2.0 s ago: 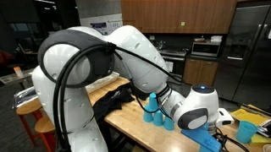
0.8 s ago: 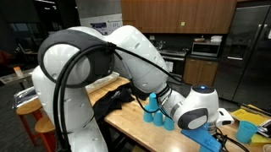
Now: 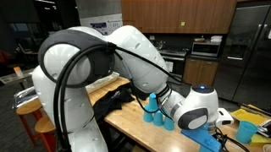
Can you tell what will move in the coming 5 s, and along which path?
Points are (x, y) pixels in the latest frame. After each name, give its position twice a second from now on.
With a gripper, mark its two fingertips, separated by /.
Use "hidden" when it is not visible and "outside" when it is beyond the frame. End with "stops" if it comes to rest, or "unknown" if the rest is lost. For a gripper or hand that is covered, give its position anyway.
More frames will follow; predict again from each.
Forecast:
gripper: (215, 149)/(202, 142) (228, 145)/(207, 133) (234, 145)/(211, 132) (234, 145)/(211, 132) (218, 143)/(199, 130) (203, 127)/(186, 116) (205, 120)/(186, 113) (195, 116)/(177, 113) (184, 119)/(167, 115) (183, 118)/(166, 113) (183, 116)/(167, 109)

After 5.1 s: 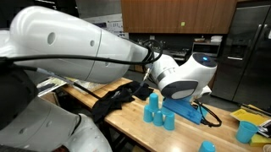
gripper: (183, 116)/(167, 108) (179, 114)/(164, 105) (173, 113)/(157, 107) (172, 113)/(157, 107) (167, 117)/(152, 115) (167, 109)/(154, 112) (172, 104)/(159, 108) (174, 102)/(161, 107) (174, 102)/(161, 106) (174, 102)/(161, 106) (170, 96)/(159, 100)

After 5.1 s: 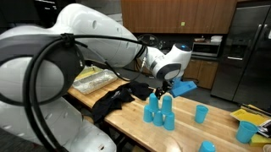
blue plastic cup: (166, 105) (166, 105) (166, 105) (166, 105) (166, 105) (166, 105) (166, 106) (170, 105) (178, 107) (181, 110) (181, 114)
gripper: (170, 95)/(159, 100) (173, 90)/(163, 96) (172, 90)/(162, 96) (173, 95)/(162, 100) (173, 97)/(162, 101) (172, 99)/(161, 103) (170, 100)/(162, 103) (171, 100)/(164, 103) (181, 101)/(173, 103) (185, 104)/(176, 105) (187, 109)/(178, 109)

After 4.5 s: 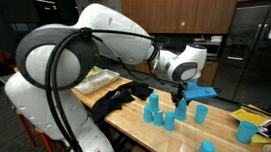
blue plastic cup: (181, 110) (181, 115) (182, 119) (185, 126) (189, 135) (190, 139) (190, 142) (189, 143) stops
gripper: (185, 104)/(176, 106) (187, 109)/(178, 110) (187, 113)/(177, 113) (190, 119)/(179, 119) (196, 129)/(185, 129) (197, 133)/(187, 134) (198, 134)/(188, 136) (196, 136)/(187, 138) (196, 136)/(185, 138) (197, 136)/(184, 138) (199, 131)/(185, 135)

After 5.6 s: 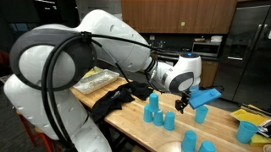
gripper: (196, 110)/(184, 116) (199, 102)/(184, 106) (199, 102)/(184, 106) (190, 101)/(176, 104) (194, 100)/(178, 100) (191, 101)/(176, 99) (188, 99)/(174, 97) (181, 97)/(167, 97) (182, 95)/(167, 95) (177, 92)/(163, 94) (177, 92)/(163, 95)

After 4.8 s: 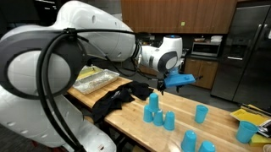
blue plastic cup: (154, 103) (154, 103) (154, 103) (154, 103) (154, 103) (153, 103) (153, 103) (152, 103) (155, 103) (164, 100) (175, 100)
gripper: (177, 92)/(163, 95) (176, 91)/(162, 94) (170, 90)/(157, 93) (165, 91)/(153, 95) (162, 93)/(150, 96) (159, 93)/(147, 96) (158, 94)/(146, 97) (157, 97)/(147, 99) (156, 97)/(148, 99) (163, 94)/(155, 96) (176, 94)/(167, 96)

